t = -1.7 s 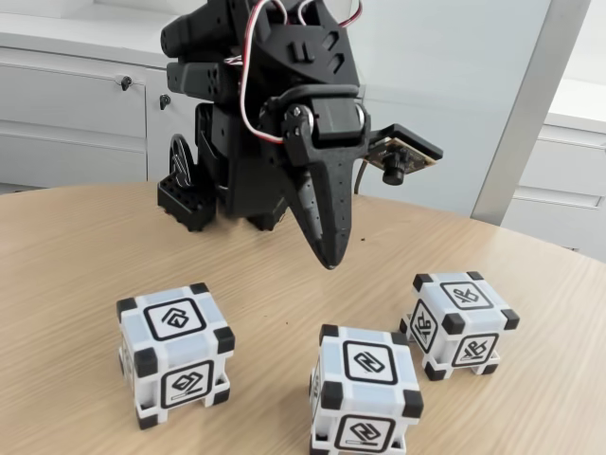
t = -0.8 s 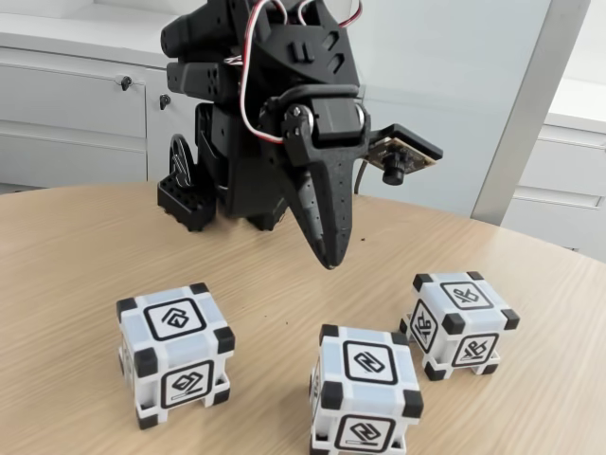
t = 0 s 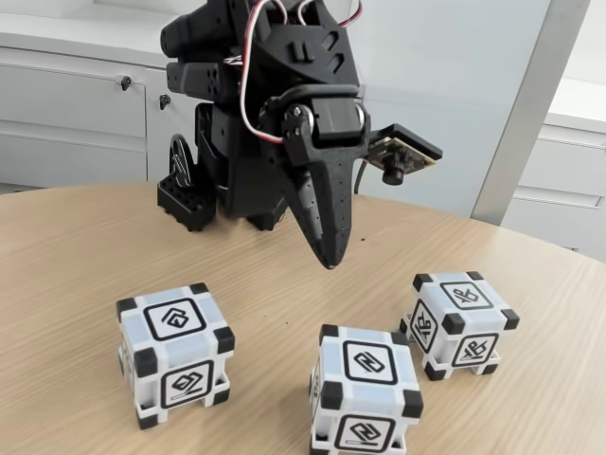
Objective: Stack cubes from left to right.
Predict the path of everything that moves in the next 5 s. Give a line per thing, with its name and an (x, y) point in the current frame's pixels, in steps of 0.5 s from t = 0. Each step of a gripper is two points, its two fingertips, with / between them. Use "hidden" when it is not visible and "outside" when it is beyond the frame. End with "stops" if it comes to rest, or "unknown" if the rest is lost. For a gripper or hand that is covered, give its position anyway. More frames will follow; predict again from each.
black robot gripper: (328, 266)/(332, 267) (341, 248)/(352, 251) (355, 230)/(372, 234) (371, 219)/(397, 225) (394, 231)/(438, 247) (416, 243)/(480, 270) (435, 252)/(513, 289) (435, 253)/(510, 297) (433, 257)/(507, 308) (428, 274)/(504, 333) (422, 292)/(502, 357)

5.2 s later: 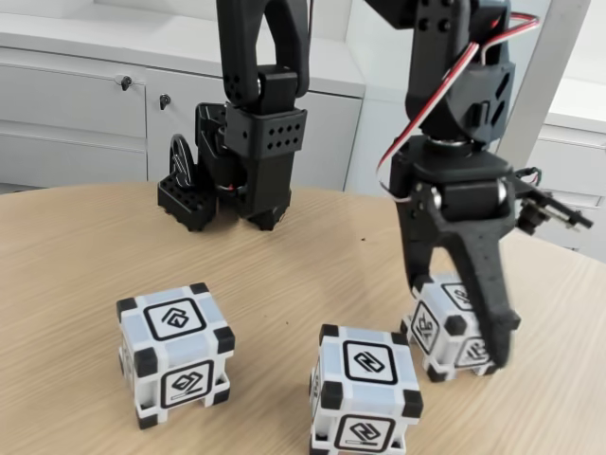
white cube with crossed-loop symbol: (460, 326) (467, 334) (467, 334) (467, 334) (467, 334) (467, 334) (468, 336) (469, 334) (494, 321) (544, 244) (503, 162)
black robot gripper: (419, 299)/(501, 367) (431, 295)/(519, 361) (424, 289)/(514, 360) (430, 295)/(533, 375) (423, 301)/(519, 383) (417, 307)/(505, 391) (420, 315)/(494, 394) (424, 314)/(482, 381) (446, 300)/(509, 362) (483, 236)/(574, 269) (428, 171)/(503, 169)

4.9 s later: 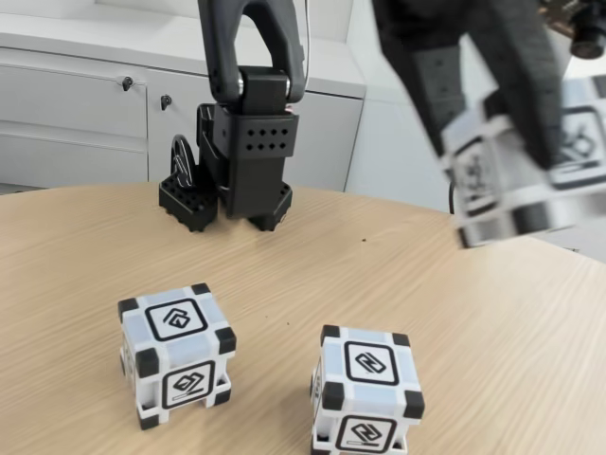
white cube with crossed-loop symbol: (533, 161) (382, 164) (305, 216) (240, 257) (222, 251) (203, 245) (196, 252) (166, 257) (137, 255) (129, 268) (126, 282)
white cube with paperclip symbol: (365, 393) (370, 395) (361, 396) (352, 396) (341, 395) (329, 395) stops
black robot gripper: (452, 173)/(547, 168) (333, 166)/(326, 174) (276, 209)/(251, 228) (226, 243)/(188, 271) (207, 240)/(174, 268) (188, 236)/(161, 266) (180, 244)/(157, 280) (159, 244)/(122, 282) (134, 242)/(87, 279) (128, 250)/(80, 293) (126, 258)/(82, 309)

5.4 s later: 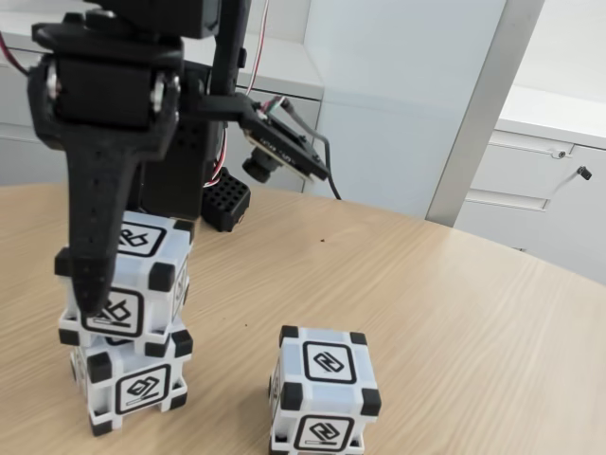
white cube with paperclip symbol: (325, 394) (325, 394) (325, 394) (325, 394) (325, 394) (325, 394) (325, 394) (325, 394) (322, 390) (326, 358) (345, 295)
black robot gripper: (124, 256)/(90, 315) (121, 236)/(96, 292) (157, 225)/(154, 286) (200, 224)/(258, 279) (252, 239)/(333, 290) (319, 269)/(403, 330) (317, 305)/(351, 399) (313, 327)/(342, 435) (321, 352)/(341, 453) (323, 340)/(323, 422) (339, 287)/(346, 341)

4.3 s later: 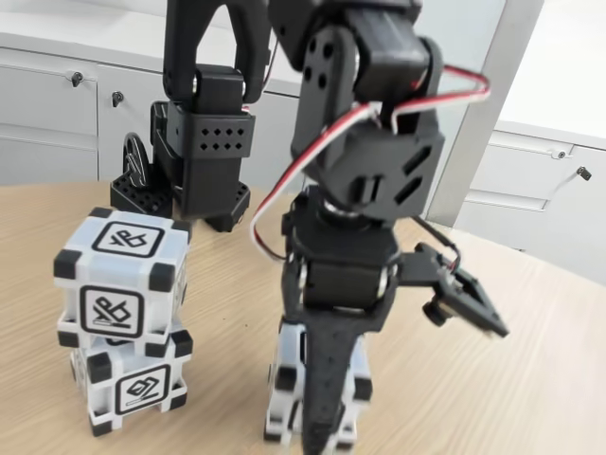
white cube with paperclip symbol: (318, 384) (337, 320) (357, 256) (343, 188) (278, 113) (205, 101) (142, 137) (121, 142) (119, 143) (132, 150) (131, 150)
black robot gripper: (317, 361)/(313, 453) (333, 308)/(337, 374) (349, 255)/(360, 292) (334, 195)/(345, 208) (273, 126)/(273, 119) (218, 111)/(180, 110) (180, 141)/(83, 152) (167, 147)/(54, 158) (166, 149)/(60, 159) (167, 155)/(89, 172) (166, 155)/(88, 172)

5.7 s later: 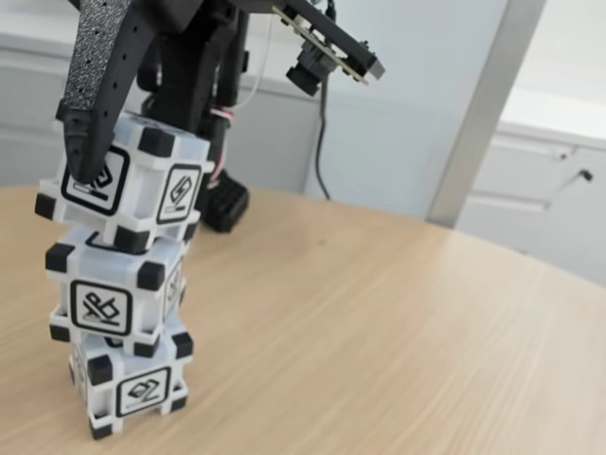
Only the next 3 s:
white cube with paperclip symbol: (126, 179) (115, 194) stops
black robot gripper: (164, 169)/(83, 183) (163, 169)/(58, 154) (208, 131)/(175, 120) (281, 83)/(295, 79) (358, 80)/(365, 80) (348, 191)/(357, 186) (328, 248)/(334, 246)

